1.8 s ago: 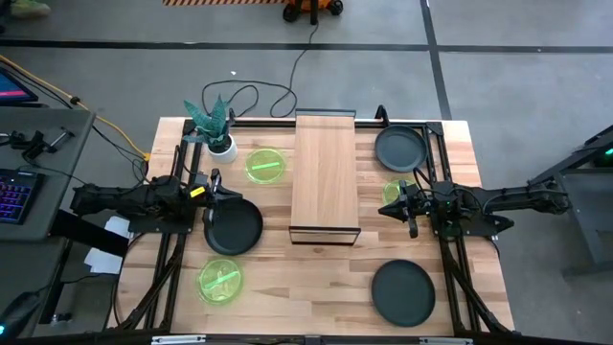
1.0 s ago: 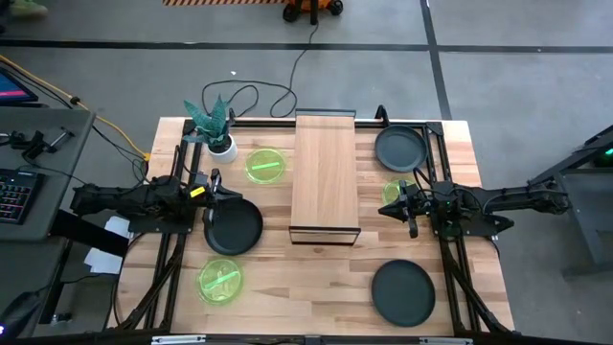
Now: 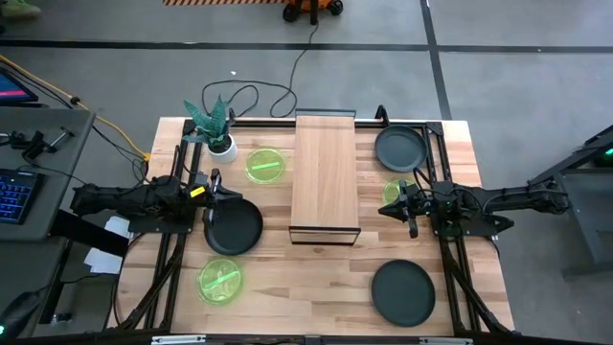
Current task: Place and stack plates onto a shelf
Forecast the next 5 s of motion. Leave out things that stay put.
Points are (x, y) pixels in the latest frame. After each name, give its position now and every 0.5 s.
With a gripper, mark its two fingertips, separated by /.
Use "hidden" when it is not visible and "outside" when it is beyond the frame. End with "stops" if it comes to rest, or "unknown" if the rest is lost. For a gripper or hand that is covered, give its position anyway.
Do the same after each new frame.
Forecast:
robot's right gripper: (379, 212)/(379, 212) (379, 212)/(379, 212) (379, 212)/(379, 212) (379, 212)/(379, 212) (379, 212)/(379, 212) (379, 212)/(379, 212) (379, 212)/(379, 212) (379, 212)/(379, 212) (378, 205)/(378, 205) (386, 178)/(386, 178) (391, 157)/(393, 156)

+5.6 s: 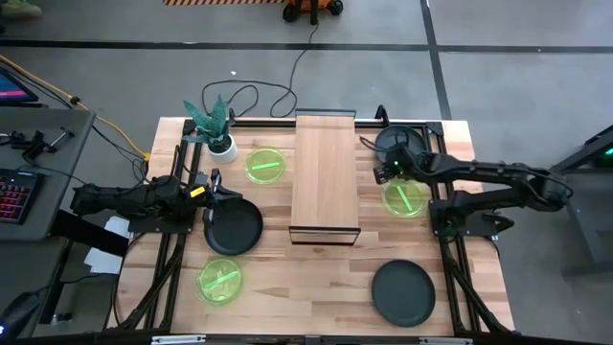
dark gray plate: (400, 149) (400, 149) (403, 144) (400, 138) (367, 125) (326, 142) (327, 138) (326, 138) stops
robot's right gripper: (383, 166)/(392, 163) (382, 169)/(390, 166) (388, 164)/(389, 164) (388, 153)/(388, 153) (350, 159)/(350, 159) (330, 169)/(330, 169) (329, 164)/(329, 164) (324, 165)/(324, 165) (323, 168)/(323, 168) (323, 168)/(323, 168) (320, 169)/(321, 160)

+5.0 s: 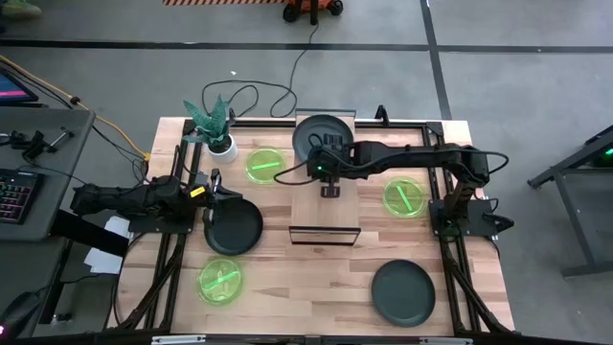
robot's right gripper: (320, 169)/(321, 160) (336, 179)/(337, 167) (378, 211)/(382, 201) (387, 222)/(394, 215) (383, 215)/(391, 209) (385, 210)/(393, 205) (391, 203)/(392, 202) (390, 201)/(390, 201) (388, 189)/(388, 189) (395, 199)/(395, 199) (380, 199)/(386, 196)

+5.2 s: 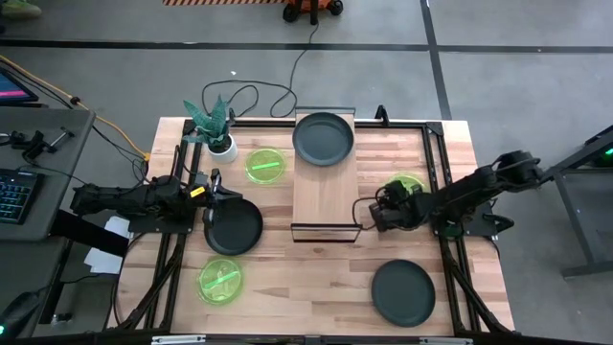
translucent green plate: (406, 192) (407, 191) (406, 190) (397, 187) (367, 188) (338, 188) (326, 189) stops
robot's right gripper: (382, 194)/(389, 191) (382, 193)/(389, 190) (390, 191)/(390, 191) (383, 188)/(383, 188) (377, 176)/(377, 176) (327, 198)/(327, 198) (313, 205)/(313, 205) (307, 209)/(308, 206) (326, 206)/(329, 200) (354, 192)/(358, 187) (373, 196)/(377, 192)

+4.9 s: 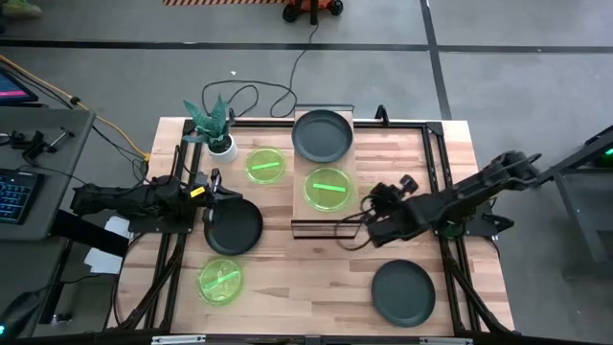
robot's left gripper: (244, 197)/(244, 197) (244, 197)/(244, 197) (244, 197)/(244, 197) (244, 197)/(244, 197) (244, 197)/(244, 197) (244, 197)/(244, 197) (240, 184)/(240, 184) (251, 194)/(251, 194) (253, 197)/(253, 206) (256, 200)/(253, 208) (253, 203)/(253, 204)
robot's right gripper: (374, 192)/(378, 188) (357, 199)/(360, 195) (348, 188)/(351, 184) stops

